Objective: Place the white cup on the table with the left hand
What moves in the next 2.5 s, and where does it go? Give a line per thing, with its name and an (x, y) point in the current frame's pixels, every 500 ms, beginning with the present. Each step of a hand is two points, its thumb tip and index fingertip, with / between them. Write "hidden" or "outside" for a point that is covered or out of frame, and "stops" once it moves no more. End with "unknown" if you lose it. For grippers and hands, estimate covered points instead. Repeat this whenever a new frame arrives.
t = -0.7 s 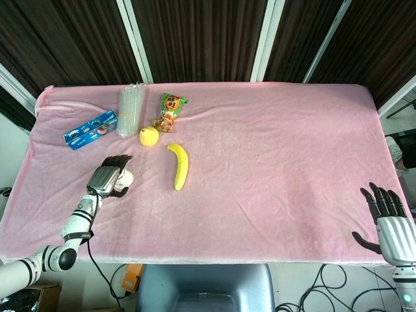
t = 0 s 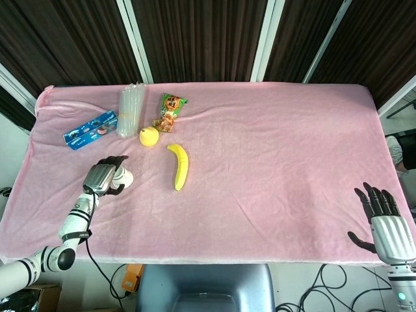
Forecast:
white cup: (120, 176) (121, 178) (105, 182) (90, 194) (87, 197) (86, 198)
left robot hand: (123, 185)/(128, 157) (122, 183)/(125, 170) (106, 187)/(108, 174) (92, 199)/(95, 184) (90, 203)/(93, 177) (75, 219)/(75, 185)

